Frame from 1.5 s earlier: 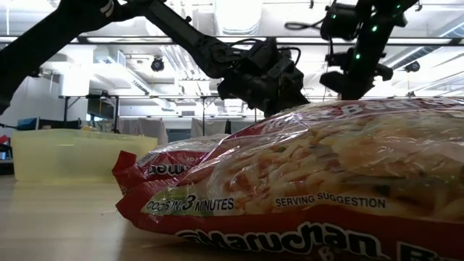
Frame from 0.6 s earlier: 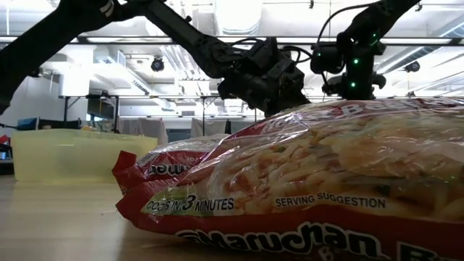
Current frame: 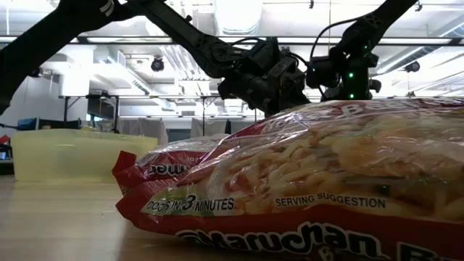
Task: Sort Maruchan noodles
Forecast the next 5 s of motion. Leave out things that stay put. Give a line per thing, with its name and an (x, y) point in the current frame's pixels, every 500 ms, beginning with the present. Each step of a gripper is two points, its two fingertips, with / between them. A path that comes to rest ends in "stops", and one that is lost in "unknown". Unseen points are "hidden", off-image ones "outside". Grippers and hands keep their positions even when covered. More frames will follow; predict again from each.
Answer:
robot's left gripper: (321, 131)/(323, 119) (320, 133)/(323, 122) (316, 138)/(320, 126) (304, 142)/(305, 129) (266, 147)/(266, 139) (229, 127)/(232, 125) (238, 129)/(241, 127) (217, 143)/(222, 144) (206, 152)/(218, 149) (191, 147)/(204, 141) (197, 157)/(210, 145)
robot's right gripper: (360, 137)/(360, 136) (360, 140)/(363, 134) (347, 122)/(352, 119) (329, 109)/(334, 110) (341, 118)/(346, 120) (321, 121)/(326, 126) (321, 123)/(326, 127) (321, 123)/(325, 127) (321, 136)/(325, 141) (312, 145)/(317, 150) (294, 156)/(299, 163)

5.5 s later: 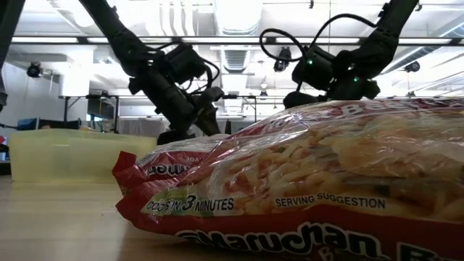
orange ramen packet: hidden hidden hidden hidden hidden hidden (239, 120) (234, 132) (229, 144) hidden hidden
robot's left gripper: (211, 160)/(224, 148) (233, 155)/(243, 140) (240, 151)/(242, 146) (245, 141)/(246, 140) (249, 129)/(249, 129) (247, 97)/(247, 97) (224, 116)/(224, 116) (223, 127)/(223, 127) (222, 135)/(222, 135) (222, 129)/(229, 129) (227, 111)/(235, 110)
robot's right gripper: (283, 173)/(288, 179) (272, 169)/(276, 175) (269, 165)/(273, 171) (268, 165)/(273, 171) (275, 159)/(279, 166) (293, 144)/(296, 151) (292, 137)/(295, 144) (293, 145)/(297, 152) (295, 146)/(298, 152) (302, 151)/(305, 157) (314, 152)/(317, 158)

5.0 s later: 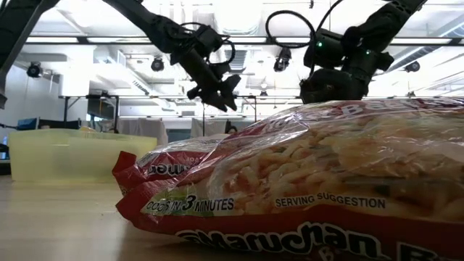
orange ramen packet: hidden hidden hidden hidden hidden hidden hidden hidden (336, 119) (324, 113) (307, 104)
robot's left gripper: (227, 111)/(235, 110) (236, 84)/(244, 79) (222, 53)/(227, 40) (227, 53)/(233, 40) (230, 57)/(236, 44) (230, 57)/(236, 45) (230, 58)/(236, 45) (229, 58)/(236, 46) (235, 65)/(241, 51) (253, 98)/(260, 85) (270, 92)/(282, 74)
robot's right gripper: (314, 152)/(317, 158) (327, 129)/(329, 137) (385, 128)/(384, 141) outside outside/(454, 168) outside outside (450, 172)/(450, 172) (366, 116)/(366, 116) (322, 99)/(322, 99) (309, 87)/(309, 87)

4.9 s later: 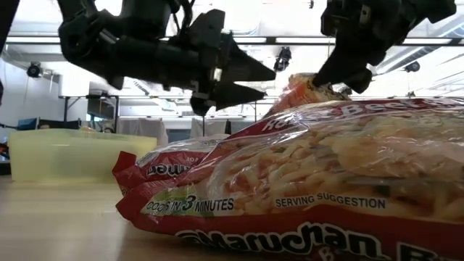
orange ramen packet: (309, 106) (299, 99) (293, 93) (291, 92) (285, 95) (264, 99) (239, 117) (236, 124) (234, 132) (231, 138) (225, 142)
robot's left gripper: (264, 95)/(275, 77) (273, 98)/(291, 90) (276, 96)/(288, 92) (285, 95)/(286, 94) (282, 98)/(283, 98) (258, 100)/(259, 99) (236, 114)/(237, 114) (228, 126)/(229, 126) (227, 135)/(228, 135) (219, 134)/(228, 135) (213, 114)/(225, 115)
robot's right gripper: (315, 93)/(315, 93) (302, 81)/(302, 81) (299, 76)/(299, 76) (298, 72)/(298, 75) (301, 58)/(300, 74) (295, 66)/(298, 78) (296, 75)/(298, 84) (299, 81)/(302, 90) (300, 82)/(303, 90) (302, 85)/(305, 93) (313, 100)/(317, 107)

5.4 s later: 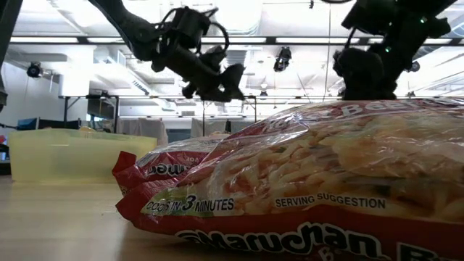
blue and white ramen packet: hidden hidden hidden hidden hidden hidden hidden (313, 80) (297, 24) (295, 19) (303, 7)
robot's left gripper: (232, 101)/(244, 98) (252, 85)/(264, 80) (253, 84)/(266, 78) (252, 88)/(264, 82) (250, 92)/(262, 86) (250, 91)/(262, 86) (255, 94)/(263, 85) (248, 84)/(250, 72) (256, 65)/(256, 54) (253, 80)/(253, 68) (253, 70)/(246, 48)
robot's right gripper: (340, 132)/(347, 138) (357, 147)/(366, 152) (392, 164)/(404, 163) (414, 170)/(421, 163) (425, 180)/(428, 172) (389, 176)/(389, 176) (338, 140)/(338, 140) (301, 66)/(301, 66) outside outside outside

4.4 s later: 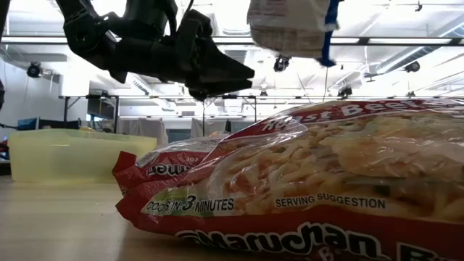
blue and white ramen packet: (293, 22) (301, 10) hidden hidden hidden hidden hidden hidden hidden hidden hidden
robot's left gripper: (251, 85)/(253, 74) (253, 73)/(248, 52) (264, 51)/(256, 30) (265, 41)/(260, 27) (260, 80)/(258, 64) (264, 107)/(274, 80) (258, 117)/(273, 81) (255, 141)/(275, 109) (276, 173)/(300, 140) (263, 185)/(289, 155) (274, 173)/(285, 160)
robot's right gripper: outside outside outside outside (366, 99)/(366, 99) (387, 143)/(387, 144) (396, 149)/(390, 158) (367, 155)/(360, 168) (348, 157)/(341, 171) (338, 165)/(330, 181) (340, 157)/(330, 174)

